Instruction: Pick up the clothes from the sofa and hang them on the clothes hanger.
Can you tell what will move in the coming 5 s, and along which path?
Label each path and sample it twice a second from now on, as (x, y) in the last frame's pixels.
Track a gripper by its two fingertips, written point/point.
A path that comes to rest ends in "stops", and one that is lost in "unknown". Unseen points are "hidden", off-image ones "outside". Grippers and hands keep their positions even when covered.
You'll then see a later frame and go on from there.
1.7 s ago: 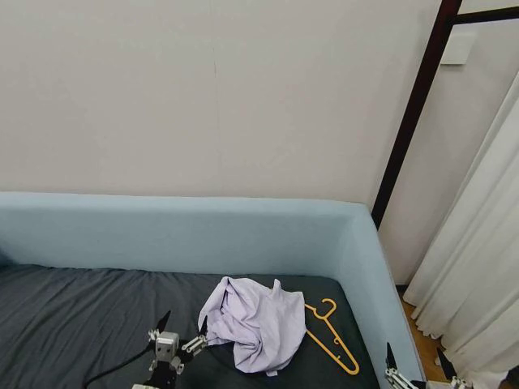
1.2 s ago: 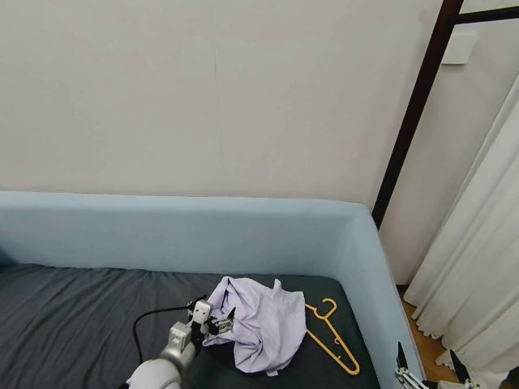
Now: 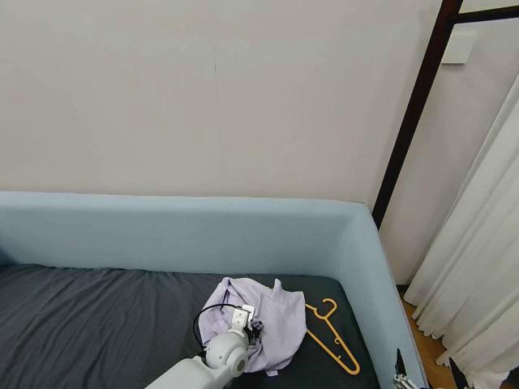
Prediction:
lavender shirt: (255, 324) (255, 323) (255, 321) (268, 281) (284, 230) (261, 297) (265, 325) (267, 345) (263, 339) stops
robot's left gripper: (246, 318)/(260, 322) (252, 323)/(253, 323) (261, 303)/(261, 303) (263, 224)/(264, 224) (269, 161)/(269, 161) (279, 195)/(279, 195) (266, 269)/(266, 269) (267, 298)/(267, 298) (243, 270)/(243, 270) (230, 271)/(241, 270) (221, 269)/(242, 264)
robot's right gripper: (449, 361)/(402, 352) (446, 362)/(400, 353) (448, 359)/(401, 349) (452, 357)/(405, 345) (468, 353)/(420, 338) (469, 348)/(422, 333) (465, 354)/(419, 338) (462, 356)/(416, 341) (450, 358)/(406, 343) (442, 355)/(399, 342) (437, 351)/(395, 339)

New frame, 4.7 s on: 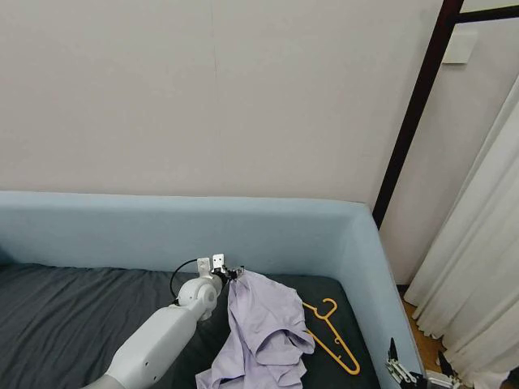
robot's left gripper: (227, 269)/(242, 267) (218, 281)/(241, 274) (238, 339)/(263, 329) (256, 363)/(280, 350) (268, 374)/(288, 359) (277, 366)/(296, 351) (279, 378)/(298, 361) (281, 364)/(300, 348) (284, 359)/(301, 346) (290, 353)/(296, 348) (291, 354)/(298, 349)
robot's right gripper: (439, 353)/(396, 341) (437, 350)/(395, 338) (452, 350)/(408, 337) (450, 356)/(406, 343) (454, 363)/(408, 350) (466, 368)/(419, 353) (466, 367)/(418, 353) (463, 370)/(416, 356) (460, 369)/(414, 355) stops

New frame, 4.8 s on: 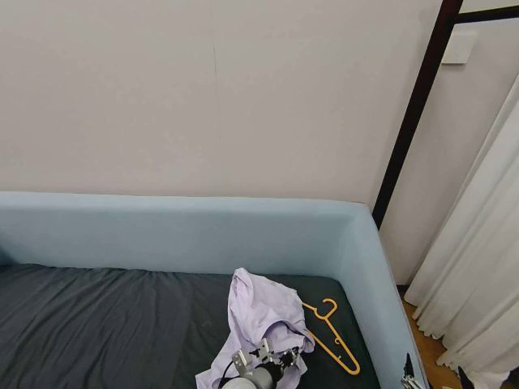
robot's left gripper: (294, 350)/(296, 349) (293, 359)/(306, 350) (295, 362)/(314, 346) (289, 357)/(306, 342) (295, 351)/(304, 341) (290, 351)/(301, 339) (286, 354)/(297, 339) (289, 347)/(293, 343) (278, 348)/(278, 348) (241, 331)/(241, 331) (227, 324)/(227, 324)
robot's right gripper: (459, 370)/(412, 357) (457, 369)/(411, 356) (458, 369)/(412, 356) (455, 370)/(409, 357) (457, 371)/(411, 358) (458, 373)/(411, 360) (461, 374)/(414, 362) (462, 375)/(415, 362) (455, 372)/(408, 359) (427, 354)/(385, 347) (403, 341)/(366, 338)

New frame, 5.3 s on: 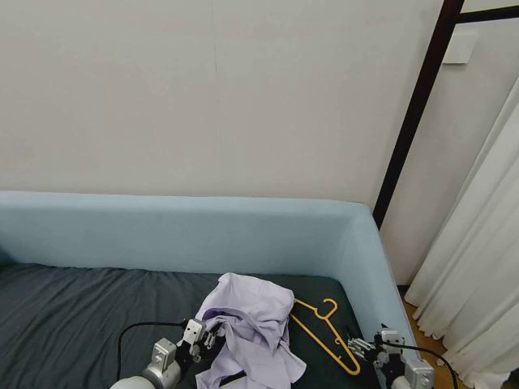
lavender shirt: (251, 336) (249, 332) (214, 297) (180, 254) (185, 232) (225, 254) (225, 318) (220, 327) (215, 336) (209, 344) (203, 344)
robot's left gripper: (219, 323)/(219, 323) (211, 282)/(211, 282) (191, 201)/(191, 201) (170, 141)/(170, 142) (178, 53)/(178, 54) (205, 131)/(205, 131) (217, 247)/(217, 247) (179, 304)/(179, 304) (153, 329)/(153, 329) (152, 331)/(152, 331) (134, 342)/(134, 343)
robot's right gripper: (382, 326)/(350, 326) (374, 322)/(343, 322) (377, 304)/(346, 304) (382, 290)/(350, 289) (389, 293)/(356, 288) (398, 294)/(365, 288) (390, 304)/(358, 297) (326, 321)/(297, 323) (297, 324)/(269, 332) (260, 317)/(234, 335) (227, 315)/(203, 338)

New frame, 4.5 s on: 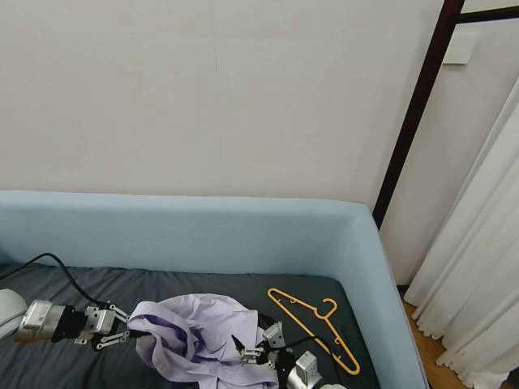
lavender shirt: (209, 344) (203, 344) (197, 344) (196, 344) (196, 344) (196, 345) (196, 345) (198, 340) (205, 312) (214, 264) (222, 230)
robot's left gripper: (152, 331)/(152, 331) (134, 342)/(134, 343) (128, 339)/(128, 339) (125, 337)/(125, 337) (125, 331)/(125, 331) (128, 334)/(127, 334) (126, 333)/(126, 333) (127, 332)/(127, 332) (141, 263)/(141, 263) (149, 167)/(149, 168) (140, 164)/(140, 164)
robot's right gripper: (260, 317)/(234, 335) (227, 315)/(203, 338) (205, 330)/(181, 358) (199, 345)/(171, 370) (197, 348)/(168, 365) (190, 343)/(171, 351) (173, 352)/(166, 355) (193, 330)/(193, 330) (231, 253)/(230, 254) (253, 171)/(253, 171) (274, 151)/(273, 152)

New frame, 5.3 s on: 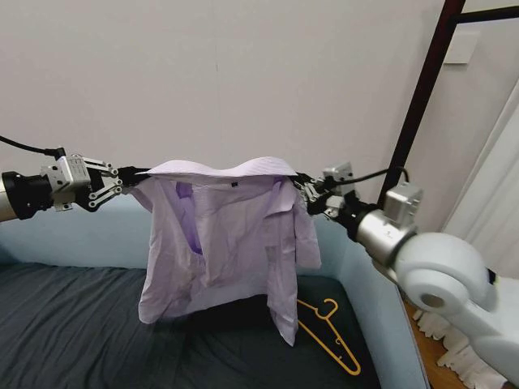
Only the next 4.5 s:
lavender shirt: (228, 236) (247, 292) (238, 343) (238, 345) (237, 342) stops
robot's left gripper: (150, 173)/(150, 173) (195, 217)/(195, 217) (212, 277)/(212, 277) (212, 293)/(212, 293) (201, 283)/(201, 283) (200, 289)/(200, 289) (206, 286)/(206, 286) stops
robot's right gripper: (291, 174)/(291, 174) (296, 216)/(296, 216) (274, 279)/(274, 279) (267, 280)/(267, 280) (278, 278)/(277, 278) (287, 277)/(277, 282) (332, 284)/(309, 291) (340, 315)/(318, 322) (340, 322)/(321, 327) (334, 326)/(325, 328)

